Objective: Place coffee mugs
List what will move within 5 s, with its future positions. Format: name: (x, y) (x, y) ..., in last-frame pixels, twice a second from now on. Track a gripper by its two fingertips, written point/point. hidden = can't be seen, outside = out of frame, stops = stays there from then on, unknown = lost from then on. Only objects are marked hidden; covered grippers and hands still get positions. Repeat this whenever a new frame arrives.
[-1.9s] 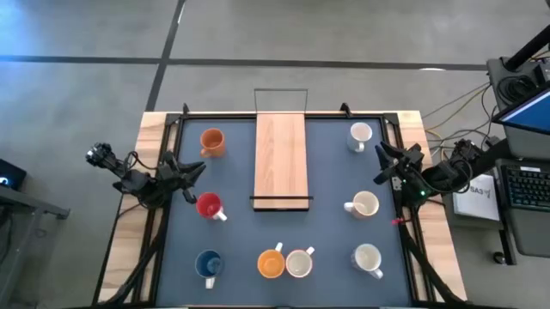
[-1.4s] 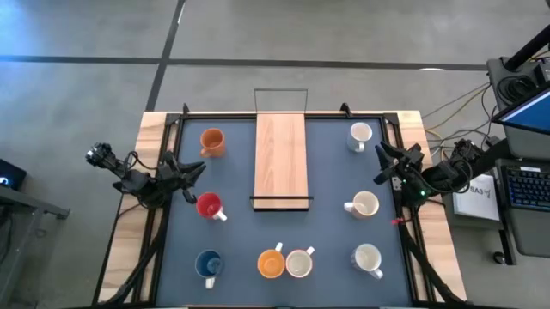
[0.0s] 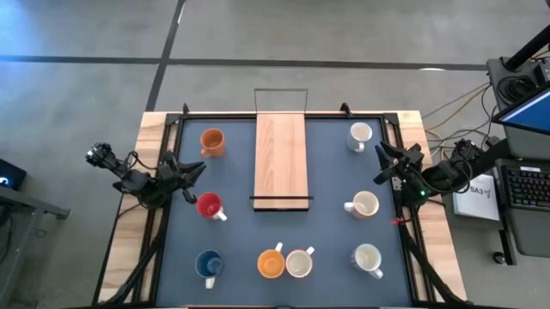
robot's left gripper: (204, 163)/(205, 165) (204, 163)/(205, 165) (204, 163)/(205, 165) (204, 163)/(205, 165) (204, 163)/(205, 165) (204, 162)/(205, 165) (201, 160)/(201, 163) (196, 154)/(197, 156) (199, 170)/(200, 173) (200, 147)/(201, 150) (194, 137)/(196, 138)
robot's right gripper: (372, 148)/(377, 145) (372, 148)/(377, 145) (372, 148)/(377, 145) (372, 149)/(376, 145) (372, 149)/(375, 145) (371, 151)/(373, 147) (367, 152)/(370, 148) (365, 137)/(370, 133) (364, 126)/(369, 122) (357, 125)/(362, 122) (349, 130)/(353, 127)

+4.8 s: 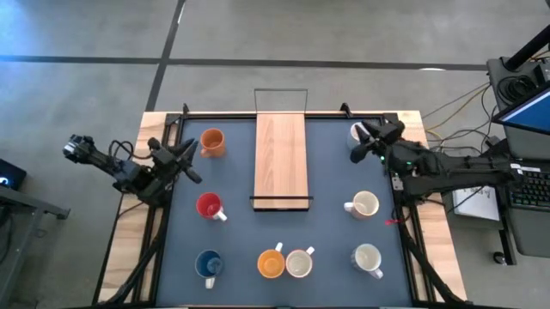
white mug: (359, 136) (359, 136) (359, 136) (359, 136) (359, 136) (346, 131) (324, 126) (308, 133) hidden hidden (300, 128)
robot's right gripper: (351, 126)/(356, 123) (343, 137)/(347, 134) (349, 137)/(354, 134) (351, 138)/(356, 135) (352, 141)/(355, 138) (344, 139)/(345, 139) (320, 128)/(320, 128) (304, 137)/(304, 136) (299, 138)/(299, 136) (294, 136)/(295, 132) (292, 137)/(293, 135)

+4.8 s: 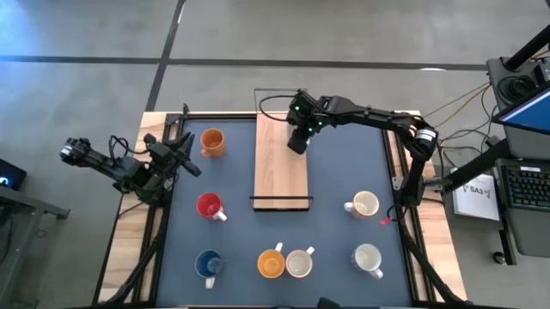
white mug: (301, 129) (299, 128) (298, 121) (298, 119) stops
terracotta mug: (212, 142) (212, 142) (212, 142) (212, 142) (212, 142) (212, 142) (212, 142) (212, 142) hidden (233, 138) (251, 133)
robot's left gripper: (192, 133)/(194, 134) (192, 133)/(194, 135) (193, 134)/(195, 135) (194, 135)/(196, 136) (195, 133)/(197, 134) (215, 132)/(217, 133) (216, 137)/(218, 138) (223, 141)/(224, 143) (222, 145)/(223, 145) (237, 140)/(237, 141) (258, 137)/(258, 138)
robot's right gripper: (292, 137)/(294, 133) (291, 134)/(291, 134) (293, 123)/(293, 123) (295, 123)/(295, 121) (293, 121)/(294, 116) (288, 108)/(290, 104) (297, 112)/(299, 108) (300, 114)/(302, 110) stops

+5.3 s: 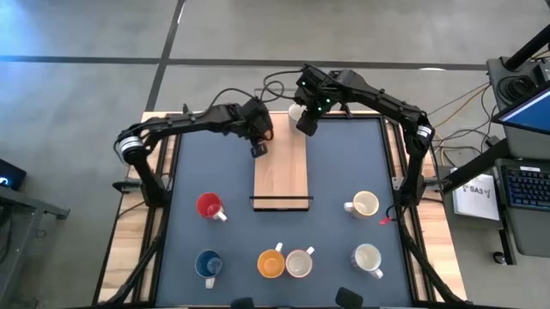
terracotta mug: (261, 130) (265, 127) (268, 125) (268, 125) (268, 125) (267, 120) stops
robot's left gripper: (266, 135)/(266, 136) (269, 132)/(270, 135) (270, 130)/(272, 134) (271, 134)/(272, 135) (272, 133)/(272, 134) (272, 122)/(272, 124) (271, 122)/(271, 125) (270, 119)/(271, 125) (270, 139)/(271, 145) (266, 158)/(266, 164) (265, 164)/(265, 169)
robot's right gripper: (304, 118)/(306, 114) (305, 119)/(307, 115) (305, 119)/(307, 115) (306, 121)/(308, 117) (308, 125)/(310, 121) (308, 125)/(309, 121) (308, 125)/(309, 121) (309, 126)/(310, 122) (322, 139)/(325, 135) (341, 172)/(344, 168) (359, 200)/(362, 195)

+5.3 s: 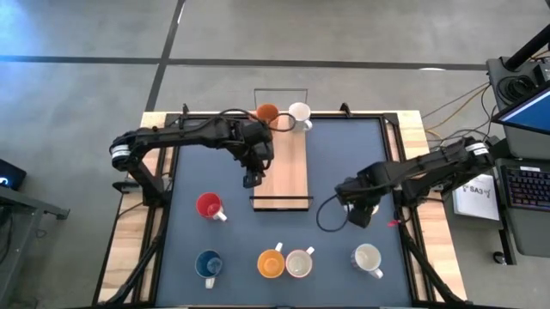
cream mug with white handle: (363, 205) (363, 205) (363, 205) (354, 199) (334, 179) (318, 159) (304, 147) (295, 141) stops
robot's left gripper: (265, 170)/(265, 176) (264, 172)/(264, 178) (263, 173)/(263, 178) (261, 173)/(261, 179) (259, 172)/(259, 178) (255, 169)/(255, 175) (243, 161)/(245, 167) (237, 161)/(239, 167) stops
robot's right gripper: (362, 208)/(364, 204) (358, 212)/(359, 208) (356, 214)/(358, 210) (356, 212)/(356, 212) (333, 181)/(333, 181) (312, 165)/(312, 165) (302, 156)/(302, 156) (291, 146)/(292, 146) (292, 145)/(292, 145) (293, 146)/(293, 145) (297, 148)/(298, 143)

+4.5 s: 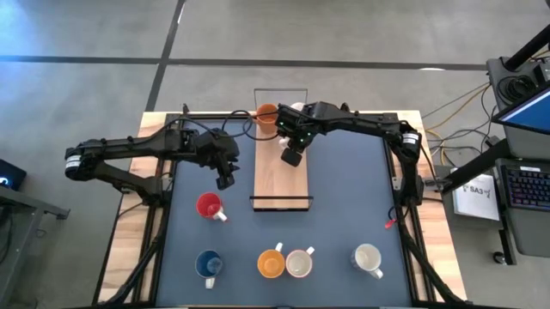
robot's left gripper: (238, 161)/(240, 167) (237, 162)/(239, 168) (237, 163)/(238, 169) (237, 163)/(238, 169) (237, 163)/(238, 169) (237, 163)/(238, 169) (237, 163)/(238, 169) (237, 163)/(238, 169) (237, 163)/(238, 169) (236, 165)/(237, 171) (226, 180)/(228, 185)
robot's right gripper: (293, 146)/(293, 145) (297, 148)/(298, 143) (303, 149)/(302, 144) (301, 149)/(301, 149) (294, 148)/(294, 147) (298, 151)/(299, 147) (299, 151)/(299, 150) (294, 147)/(294, 147) (294, 142)/(294, 142) (292, 142)/(293, 138) (293, 135)/(294, 131)

